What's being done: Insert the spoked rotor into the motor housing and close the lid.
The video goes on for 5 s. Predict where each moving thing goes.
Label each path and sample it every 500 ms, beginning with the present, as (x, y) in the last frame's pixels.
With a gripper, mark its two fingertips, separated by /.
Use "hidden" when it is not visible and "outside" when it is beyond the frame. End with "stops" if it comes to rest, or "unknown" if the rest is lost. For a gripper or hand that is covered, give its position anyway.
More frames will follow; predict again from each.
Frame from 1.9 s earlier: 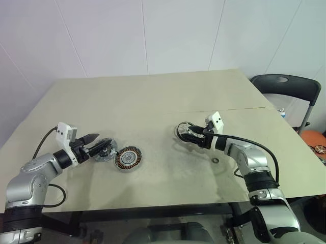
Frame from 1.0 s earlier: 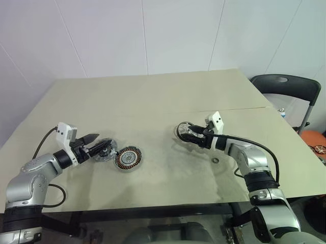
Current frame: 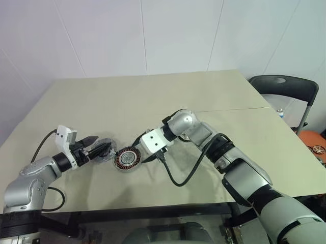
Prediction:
motor housing with copper coils: (128, 159) (123, 160) (120, 161) (118, 161) (119, 162) (118, 162) (116, 158) stops
round grey housing lid: (104, 150) (99, 151) (97, 152) (96, 152) (96, 152) (95, 153) (93, 155) (92, 154) (90, 155) stops
left gripper: (99, 137)/(112, 143) (99, 141)/(111, 145) (95, 150)/(107, 159) (90, 150)/(102, 159) (90, 148)/(103, 157) (91, 149)/(104, 158) (94, 148)/(105, 155) (95, 146)/(106, 154) (95, 146)/(106, 154) (95, 148)/(107, 155) (95, 149)/(107, 156)
right gripper: (131, 146)/(142, 162) (130, 155)/(140, 167) (121, 160)/(133, 167) (116, 161)/(129, 168) (115, 162)/(129, 168) (118, 164)/(128, 168) (117, 162)/(126, 165) (125, 162)/(131, 164) (125, 159)/(130, 162) (121, 160)/(127, 163) (122, 160)/(128, 163)

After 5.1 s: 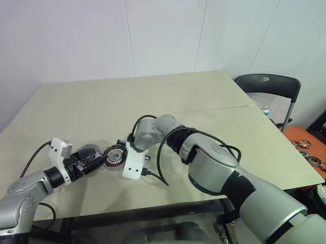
motor housing with copper coils: (115, 157) (123, 158) (133, 160) (141, 159) (133, 161) (145, 147) (149, 150) (151, 154) (150, 155) (155, 155) (156, 155)
round grey housing lid: (90, 155) (97, 158) (106, 162) (118, 156) (114, 151) (130, 135) (134, 136) (136, 137) (142, 135) (150, 134) (151, 134)
small dark ring: hidden hidden hidden hidden hidden hidden hidden hidden (200, 158) (206, 160) (207, 160)
left gripper: (95, 149)/(107, 157) (96, 148)/(109, 156) (97, 148)/(110, 155) (101, 147)/(113, 154) (102, 149)/(115, 156) (104, 146)/(116, 153) (105, 146)/(117, 153) (105, 146)/(116, 153) (104, 145)/(116, 153) (106, 143)/(117, 151) (111, 139)/(121, 147)
right gripper: (122, 160)/(128, 163) (128, 160)/(135, 164) (135, 160)/(143, 165) (143, 158)/(150, 164) (135, 161)/(139, 169) (145, 149)/(148, 156) (149, 152)/(151, 160) (134, 151)/(139, 166) (138, 138)/(151, 151) (189, 130)/(188, 136) (204, 144)/(199, 149)

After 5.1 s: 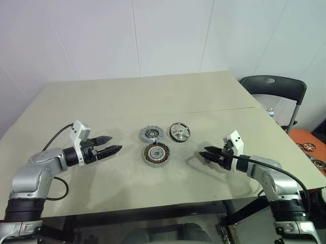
small dark ring: (207, 160) (208, 160) (207, 160) (207, 160) (207, 160) (206, 161) (205, 161) (204, 161) (199, 158) (183, 144) (160, 135)
left gripper: (113, 138)/(122, 146) (115, 140)/(125, 148) (116, 143)/(126, 151) (116, 144)/(126, 152) (116, 144)/(126, 152) (116, 144)/(126, 151) (115, 144)/(126, 152) (114, 144)/(125, 152) (114, 144)/(125, 151) (115, 143)/(125, 151) (118, 142)/(128, 152)
right gripper: (204, 148)/(199, 153) (218, 151)/(212, 157) (217, 153)/(211, 159) (212, 152)/(205, 159) (210, 154)/(204, 161) (208, 156)/(203, 163) (206, 156)/(201, 163) (205, 157)/(201, 163) (199, 156)/(198, 159) (183, 141)/(181, 145) (160, 131)/(158, 137)

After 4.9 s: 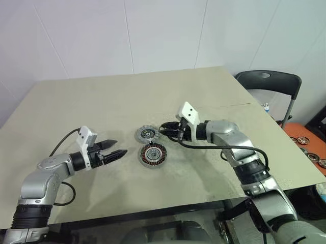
small dark ring: (161, 130) (155, 148) (152, 152) (151, 153) stops
left gripper: (118, 141)/(128, 150) (120, 149)/(129, 160) (123, 155)/(131, 168) (124, 155)/(133, 168) (124, 156)/(133, 169) (123, 156)/(132, 169) (124, 156)/(133, 168) (123, 155)/(132, 168) stops
right gripper: (161, 126)/(159, 131) (154, 144)/(153, 150) (151, 148)/(150, 154) (150, 149)/(150, 155) (151, 146)/(152, 156) (153, 145)/(152, 155) (151, 141)/(150, 150) (149, 141)/(148, 150) (146, 142)/(145, 151) stops

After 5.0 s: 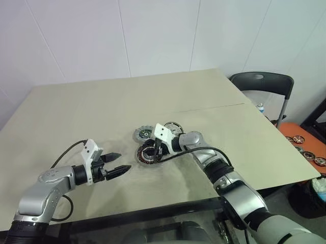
right gripper: (145, 143)/(144, 152) (142, 137)/(141, 146) (149, 135)/(148, 144) (159, 116)/(157, 126) (164, 121)/(166, 131) (166, 137)/(169, 147) (170, 134)/(175, 143) (169, 128)/(176, 135) (169, 128)/(174, 134) stops

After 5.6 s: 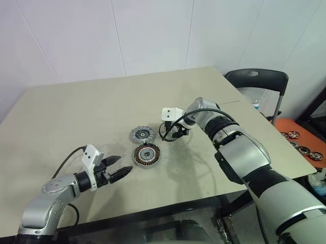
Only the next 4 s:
spoked rotor: (169, 132) (168, 132) (168, 132) (163, 134) (153, 140) (145, 146) (147, 151) (146, 151) (142, 149)
left gripper: (121, 157)/(133, 167) (121, 157)/(133, 166) (121, 157)/(133, 166) (120, 157)/(132, 167) (118, 159)/(128, 170) (116, 160)/(126, 173) (117, 160)/(128, 173) stops
right gripper: (167, 131)/(173, 137) (166, 131)/(171, 136) (167, 131)/(171, 135) (163, 133)/(167, 137) (153, 136)/(158, 141) (146, 140)/(152, 146) (149, 145)/(155, 151) (148, 145)/(153, 151) (144, 144)/(149, 149)

